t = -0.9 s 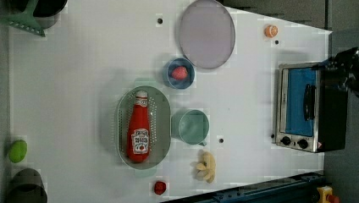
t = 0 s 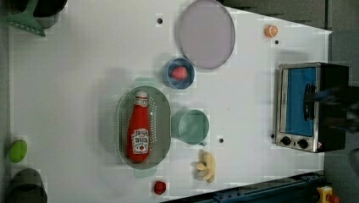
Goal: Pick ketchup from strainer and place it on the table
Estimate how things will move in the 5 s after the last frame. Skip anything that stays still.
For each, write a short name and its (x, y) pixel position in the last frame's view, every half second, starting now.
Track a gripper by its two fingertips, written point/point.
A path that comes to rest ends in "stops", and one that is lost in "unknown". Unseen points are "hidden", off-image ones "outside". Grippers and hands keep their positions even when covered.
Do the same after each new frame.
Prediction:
red ketchup bottle: (139, 128) (139, 128) (139, 128) (139, 128) (139, 128) (140, 128) (141, 125) (150, 120) (164, 116) (199, 96) (231, 88)
black robot gripper: (306, 98)/(325, 122) (219, 132)/(228, 144) (159, 149)/(163, 159) (141, 146)/(144, 155) (134, 144)/(137, 151) (128, 141)/(141, 144) (129, 137)/(145, 138) (138, 132)/(153, 135) (147, 129)/(164, 133) (182, 106)/(197, 108) (215, 96)/(229, 97)

